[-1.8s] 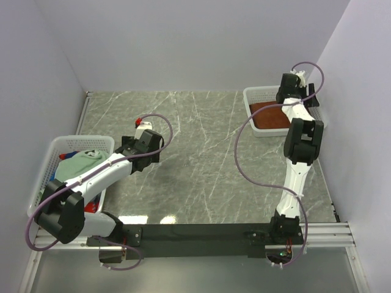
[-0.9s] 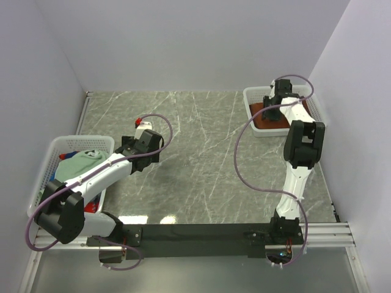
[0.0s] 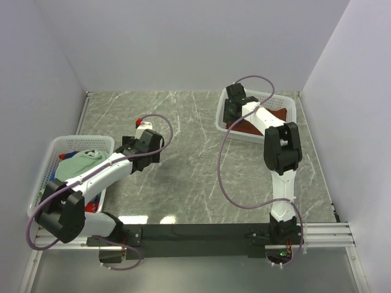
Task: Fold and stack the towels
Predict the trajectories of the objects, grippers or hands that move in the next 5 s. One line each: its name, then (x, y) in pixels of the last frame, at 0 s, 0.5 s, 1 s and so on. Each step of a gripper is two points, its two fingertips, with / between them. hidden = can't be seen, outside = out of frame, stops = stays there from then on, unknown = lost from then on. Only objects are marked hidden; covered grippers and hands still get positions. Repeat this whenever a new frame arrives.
white basket holding brown towel: (256, 117) (256, 117) (246, 124) (243, 125) stops
folded brown towel: (257, 121) (257, 121) (246, 128) (243, 129) (243, 130) (243, 131) (243, 131) stops
robot's left gripper: (130, 155)/(151, 155) (169, 119)/(187, 116) (186, 124)/(201, 120) (193, 131)/(205, 127) (205, 129)/(207, 129) (205, 130)/(207, 129) (206, 130)/(208, 129) (206, 130)/(208, 129) (206, 130)/(208, 129) (205, 130)/(207, 129) (196, 122)/(210, 116)
robot's right gripper: (226, 122)/(234, 123) (225, 121)/(233, 123) (213, 140)/(221, 140) (211, 138)/(220, 137) (211, 134)/(220, 134) (212, 137)/(220, 137) (214, 137)/(220, 137) (217, 137)/(217, 137) (215, 137)/(215, 137) (211, 137)/(218, 136) (219, 116)/(231, 116)

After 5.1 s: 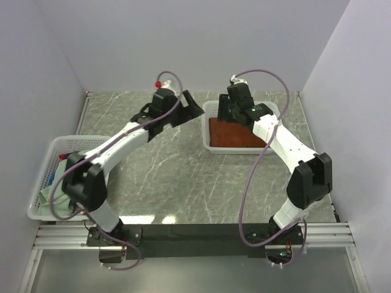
white basket holding brown towel: (243, 127) (244, 127) (261, 121) (282, 114) (288, 112) (286, 111) stops
folded brown towel: (239, 132) (241, 132) (257, 127) (276, 119) (282, 116) stops
green panda towel: (72, 180) (72, 180) (72, 180) (72, 180) (72, 180) (72, 180) (75, 178) (89, 156) (137, 123) (199, 140) (205, 164)
robot's left gripper: (187, 119)/(203, 111) (130, 135)/(150, 128) (128, 147)/(147, 141) (127, 148)/(146, 142) (126, 148)/(146, 142) (105, 147)/(124, 135) (94, 160)/(103, 151) (95, 142)/(95, 142) (148, 73)/(148, 73) (191, 182)/(201, 189) (175, 170)/(194, 172)
robot's right gripper: (218, 117)/(230, 117) (199, 135)/(210, 135) (214, 130)/(217, 129) (248, 120)/(251, 119) (246, 121)/(256, 118) (244, 106)/(263, 105) (237, 140)/(254, 138) (238, 142)/(254, 140) (238, 142)/(254, 140) (241, 146)/(258, 143) (224, 161)/(236, 160)

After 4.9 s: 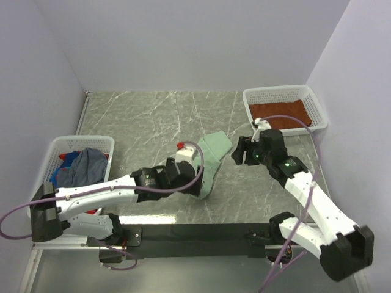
green panda towel: (206, 164) (201, 167) (198, 168) (197, 168) (197, 167) (200, 168) (201, 169) (200, 171) (196, 174) stops
robot's left gripper: (182, 179)/(201, 184) (168, 170)/(186, 168) (162, 175)/(180, 172) (161, 175)/(178, 172) (158, 172)/(175, 167) (152, 167)/(167, 160) (161, 177)/(175, 172) (161, 174)/(175, 168) (132, 157)/(149, 148) (128, 160)/(146, 153) (129, 160)/(147, 153)
robot's right gripper: (231, 155)/(244, 154) (210, 174)/(218, 172) (203, 170)/(212, 168) (205, 170)/(205, 170) (203, 168)/(203, 168) (180, 209)/(180, 209) (182, 213)/(182, 213) (177, 218)/(181, 210) (173, 171)/(181, 164) (175, 169)/(180, 161) (172, 171)/(177, 163)

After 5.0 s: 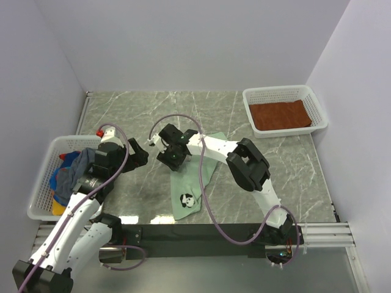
green panda towel: (195, 175) (193, 172) (193, 165) (194, 163) (193, 165) (194, 167) (195, 168) (197, 162) (196, 105) (187, 104) (195, 131)
robot's left gripper: (129, 160)/(147, 153) (131, 159)/(149, 153) (146, 173)/(160, 167) (153, 177)/(165, 171) (156, 176)/(167, 170) (163, 172)/(172, 168) (170, 169)/(173, 168) (166, 160)/(166, 160) (150, 75)/(150, 75) (142, 60)/(142, 60) (137, 90)/(137, 90)
robot's right gripper: (172, 171)/(176, 163) (173, 164)/(173, 164) (185, 139)/(185, 139) (191, 145)/(191, 145) (193, 146)/(193, 146) (197, 150)/(197, 150) (201, 154)/(201, 154) (206, 142)/(206, 142) (216, 77)/(216, 77) (224, 64)/(224, 64) (239, 85)/(239, 85)

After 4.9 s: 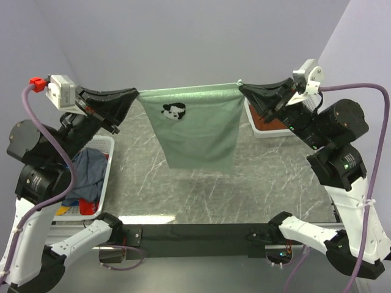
green panda towel: (195, 126) (194, 150) (195, 148) (196, 151) (197, 159) (198, 165) (198, 168) stops
robot's left gripper: (135, 88)/(135, 88) (156, 87)/(156, 87) (160, 102)/(160, 102) (162, 106)/(162, 106) (161, 125)/(161, 125) (163, 152)/(163, 152) (166, 170)/(166, 170) (156, 178)/(170, 171) (154, 173)/(165, 168) (168, 187)/(174, 185) (169, 192)/(171, 192)
robot's right gripper: (239, 83)/(239, 83) (222, 85)/(222, 85) (212, 100)/(212, 100) (215, 107)/(215, 107) (219, 122)/(219, 122) (221, 153)/(221, 153) (224, 166)/(224, 166) (225, 174)/(232, 174) (219, 172)/(226, 171) (217, 183)/(222, 183) (220, 188)/(223, 188)

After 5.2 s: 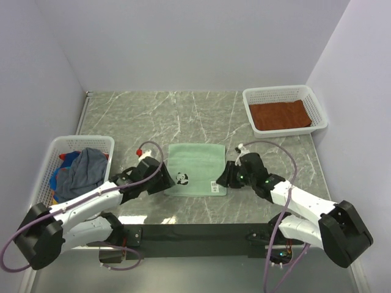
green panda towel: (196, 170) (196, 170) (196, 170) (196, 170) (196, 170) (196, 170) (192, 179) (191, 185) stops
robot's left gripper: (163, 187)/(174, 183) (177, 147)/(181, 145) (181, 147)/(182, 146) (176, 148)/(178, 146) (172, 139)/(179, 135) (150, 124)/(166, 114) (124, 141)/(145, 135) (126, 153)/(147, 149) (129, 154)/(150, 152) (131, 156)/(151, 154) (134, 156)/(154, 155)
robot's right gripper: (216, 181)/(221, 181) (194, 138)/(200, 139) (196, 141)/(201, 144) (215, 140)/(218, 145) (208, 130)/(215, 132) (189, 167)/(194, 165) (184, 192)/(189, 188) (189, 183)/(199, 174) (211, 155)/(217, 148) (211, 157)/(214, 153) (211, 159)/(213, 156)

